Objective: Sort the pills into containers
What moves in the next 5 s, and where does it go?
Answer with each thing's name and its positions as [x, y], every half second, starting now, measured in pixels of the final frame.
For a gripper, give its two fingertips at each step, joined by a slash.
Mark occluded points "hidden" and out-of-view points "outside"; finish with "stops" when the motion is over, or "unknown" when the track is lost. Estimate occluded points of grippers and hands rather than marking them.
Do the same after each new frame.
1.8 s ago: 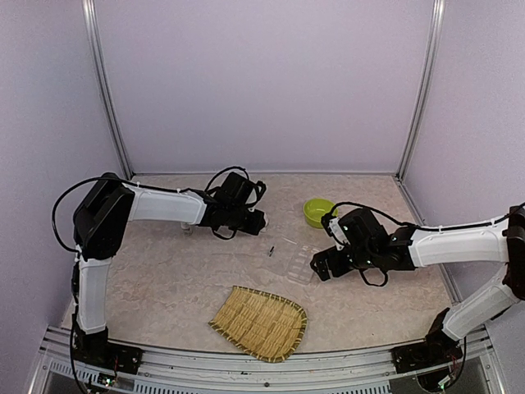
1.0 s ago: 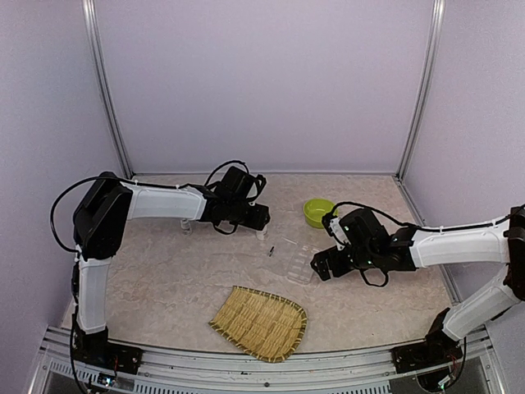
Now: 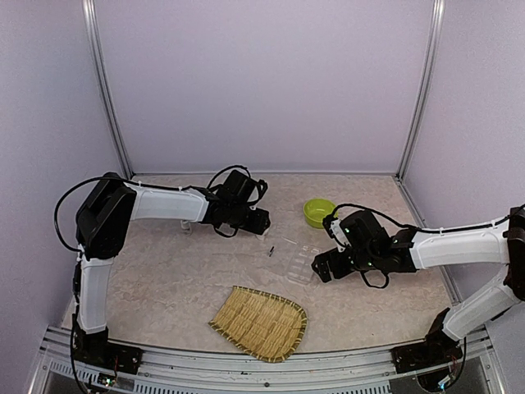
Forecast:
white pill bottle: [262, 233] [262, 233] [262, 233] [262, 233] [262, 233] [262, 233] [262, 233] [263, 234] [266, 235] [285, 226] [304, 244]
white bottle cap: hidden hidden hidden hidden hidden hidden hidden hidden hidden [282, 217] [299, 235]
robot's left gripper: [254, 221]/[269, 225] [254, 220]/[269, 225] [253, 221]/[269, 226] [252, 220]/[268, 225] [253, 222]/[268, 227] [255, 224]/[268, 228] [257, 223]/[270, 227] [260, 223]/[268, 226] [261, 225]/[269, 229] [280, 213]/[286, 218] [299, 232]/[299, 240]
robot's right gripper: [312, 267]/[340, 254] [312, 267]/[340, 254] [313, 267]/[341, 254] [313, 267]/[341, 254] [313, 267]/[341, 255] [313, 267]/[341, 255] [313, 267]/[341, 255] [313, 267]/[341, 254] [310, 267]/[337, 254] [302, 258]/[316, 238] [306, 262]/[310, 238]

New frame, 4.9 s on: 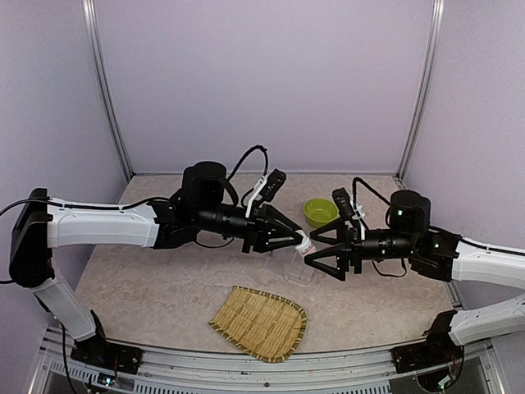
white pill bottle: [304, 245] [305, 241] [308, 239] [308, 238] [310, 234] [313, 229] [311, 235] [302, 236] [301, 234] [305, 235] [307, 235]
white bottle cap: [299, 236] [297, 231] [299, 231] [300, 231] [303, 227] [306, 223] [304, 227] [293, 230] [292, 228] [296, 227] [298, 226]
robot's left gripper: [300, 232]/[300, 239] [297, 226]/[297, 233] [301, 227]/[300, 234] [301, 226]/[301, 234] [303, 225]/[303, 233] [303, 224]/[308, 227] [297, 217]/[311, 224] [306, 218]/[316, 227] [305, 216]/[314, 225] [301, 217]/[308, 222] [301, 218]/[306, 221]
robot's right gripper: [306, 261]/[311, 237] [311, 260]/[308, 238] [309, 250]/[304, 235] [308, 247]/[305, 238] [309, 245]/[306, 237] [312, 240]/[315, 232] [312, 237]/[315, 229] [297, 245]/[300, 238] [299, 238]/[303, 232] [301, 237]/[306, 230] [303, 237]/[308, 229]

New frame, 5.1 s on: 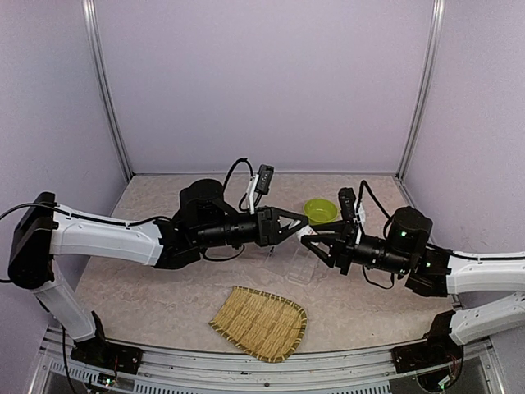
white pill bottle: [308, 235] [319, 225] [325, 221] [327, 223] [328, 224] [330, 224] [331, 237] [329, 253] [323, 265] [319, 274] [316, 274]
white bottle cap: [299, 226] [292, 221] hidden hidden hidden hidden hidden [233, 253] [233, 253] hidden hidden
robot's left gripper: [301, 219]/[306, 220] [298, 220]/[304, 218] [254, 212]/[262, 211] [230, 231]/[239, 232] [229, 243]/[238, 244] [229, 245]/[243, 247] [225, 231]/[252, 232] [230, 225]/[259, 228] [237, 229]/[265, 234] [243, 238]/[269, 244] [244, 237]/[269, 244]
robot's right gripper: [304, 237]/[309, 229] [314, 229]/[321, 222] [324, 225]/[331, 218] [324, 228]/[331, 221] [325, 230]/[332, 223] [326, 229]/[333, 222] [327, 246]/[333, 239] [323, 260]/[330, 252] [318, 268]/[325, 261] [315, 281]/[322, 274] [312, 277]/[319, 271]

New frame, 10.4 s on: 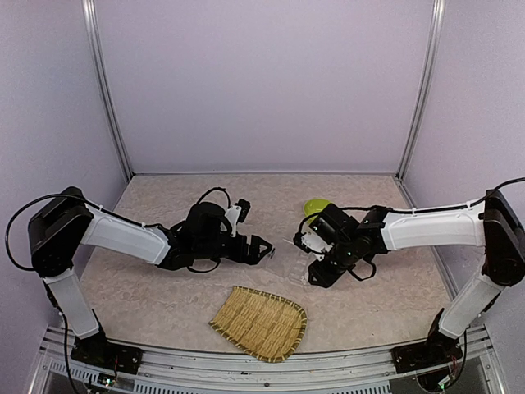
white pill bottle: [311, 275] [311, 276] [311, 277] [312, 275] [314, 271] [320, 265] [335, 250] [353, 235] [356, 233] [355, 235] [351, 237]
robot's left gripper: [246, 241]/[271, 248] [246, 241]/[271, 248] [246, 241]/[271, 248] [246, 241]/[271, 248] [246, 241]/[271, 248] [246, 241]/[271, 248] [245, 241]/[270, 248] [231, 240]/[258, 246] [221, 244]/[247, 250] [225, 247]/[241, 251] [228, 249]/[241, 252]
robot's right gripper: [312, 281]/[319, 274] [312, 282]/[320, 275] [311, 282]/[319, 275] [310, 279]/[318, 272] [312, 276]/[319, 269] [314, 273]/[322, 266] [330, 255]/[337, 247] [354, 237]/[361, 228] [353, 238]/[360, 229] [351, 241]/[358, 231] [347, 242]/[354, 233]

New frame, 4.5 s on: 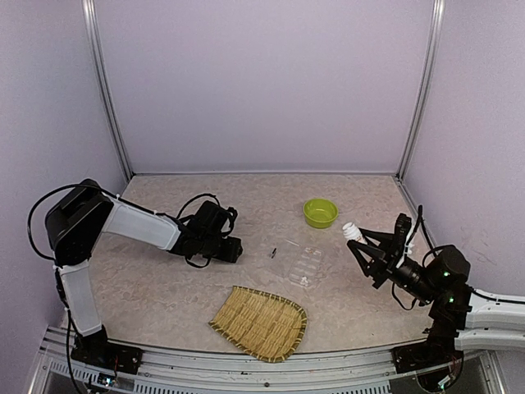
white pill bottle: [354, 235] [351, 237] [349, 239] [340, 240] [328, 242] [324, 245] [325, 244] [325, 243] [325, 242] [323, 241] [324, 237]
white bottle cap: hidden hidden hidden hidden [292, 227] [309, 229] [314, 234] [317, 234] [317, 235] [316, 233] [318, 230]
robot's left gripper: [225, 247]/[241, 251] [228, 249]/[240, 253] [228, 251]/[237, 254] [240, 247]/[249, 250] [285, 226]/[292, 230] [303, 227]/[308, 229] [308, 233]/[313, 236] [311, 232]/[316, 235] [311, 232]/[317, 235] [311, 233]/[316, 232] [312, 228]/[318, 228]
robot's right gripper: [350, 241]/[357, 232] [347, 243]/[354, 233] [345, 244]/[353, 235] [337, 246]/[344, 236] [324, 250]/[330, 239] [320, 253]/[325, 242] [320, 253]/[325, 241] [320, 251]/[325, 239] [319, 250]/[324, 238] [316, 248]/[323, 237] [316, 243]/[324, 232]

